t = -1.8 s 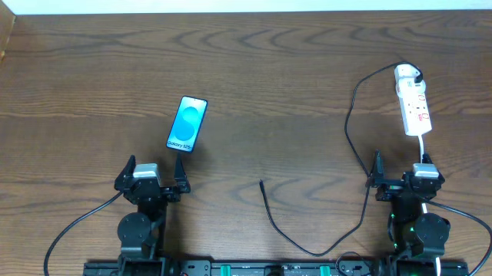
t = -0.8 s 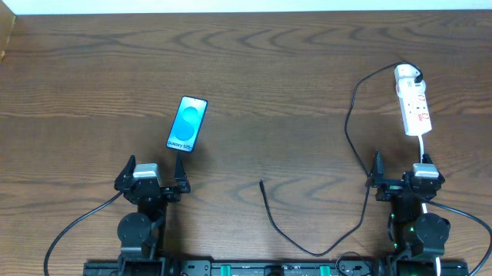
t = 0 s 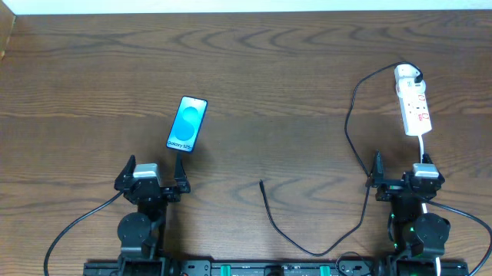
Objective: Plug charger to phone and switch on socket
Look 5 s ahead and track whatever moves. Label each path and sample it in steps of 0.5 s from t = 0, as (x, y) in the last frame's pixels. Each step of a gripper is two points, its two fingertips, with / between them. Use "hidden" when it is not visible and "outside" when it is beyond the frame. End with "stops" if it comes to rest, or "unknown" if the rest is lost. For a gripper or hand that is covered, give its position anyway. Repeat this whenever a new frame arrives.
robot's left gripper: (136, 156)/(178, 155) (136, 156)/(178, 155) (136, 156)/(178, 155) (136, 156)/(178, 155) (133, 156)/(176, 156) (133, 156)/(176, 156) (137, 155)/(179, 155) (144, 96)/(185, 99) (155, 114)/(193, 114) (158, 119)/(194, 117) (164, 121)/(198, 121)

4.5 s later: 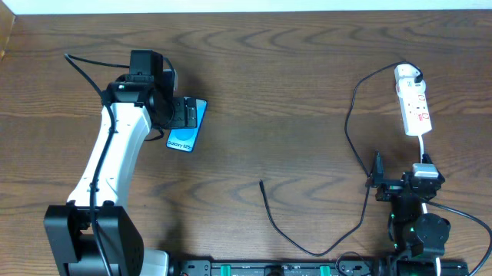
robot's left gripper: (158, 119)/(194, 117) (164, 121)/(198, 121) (162, 116)/(196, 117) (164, 103)/(196, 107) (172, 111)/(203, 116) (171, 110)/(202, 115) (172, 115)/(203, 120) (171, 115)/(202, 121) (174, 116)/(204, 122) (172, 121)/(203, 126) (172, 126)/(203, 131)

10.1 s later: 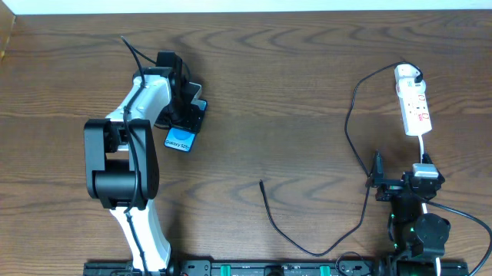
robot's left gripper: (174, 124)/(199, 131) (174, 124)/(202, 132) (173, 124)/(202, 132) (171, 124)/(200, 133) (171, 124)/(199, 133) (171, 124)/(199, 133) (173, 125)/(197, 132) (174, 125)/(195, 132) (174, 125)/(195, 132) (174, 125)/(195, 132) (171, 112)/(194, 120)

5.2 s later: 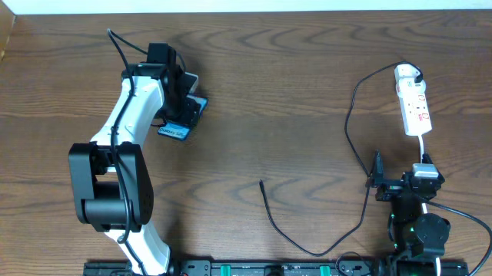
blue-screen smartphone: (183, 117) (185, 123) (187, 128) stops
robot's left gripper: (172, 115)/(195, 122) (173, 123)/(196, 130) (178, 130)/(200, 137) (178, 131)/(200, 138) (178, 130)/(200, 136) (178, 127)/(200, 134) (178, 128)/(200, 134) (174, 127)/(202, 136) stops

